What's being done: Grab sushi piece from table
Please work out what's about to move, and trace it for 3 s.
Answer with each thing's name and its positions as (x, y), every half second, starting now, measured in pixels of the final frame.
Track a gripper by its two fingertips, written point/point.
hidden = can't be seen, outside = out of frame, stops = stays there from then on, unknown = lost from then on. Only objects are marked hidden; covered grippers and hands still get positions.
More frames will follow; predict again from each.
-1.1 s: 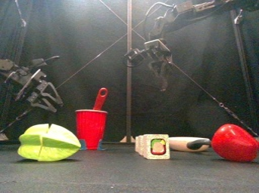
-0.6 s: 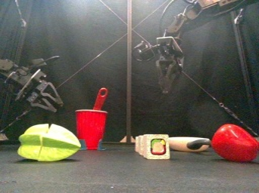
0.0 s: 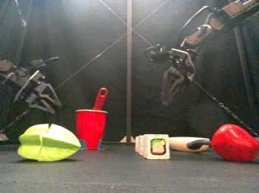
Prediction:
left gripper: (54, 112)/(61, 106) (54, 112)/(61, 106) (54, 112)/(61, 106) (56, 108)/(62, 101) (61, 94)/(63, 87) (63, 83)/(63, 75) (63, 83)/(63, 75)
right gripper: (166, 104)/(163, 103) (157, 100)/(155, 98) (150, 101)/(148, 100) (149, 114)/(147, 112) (147, 123)/(145, 121) (145, 132)/(143, 130) (141, 140)/(140, 138)

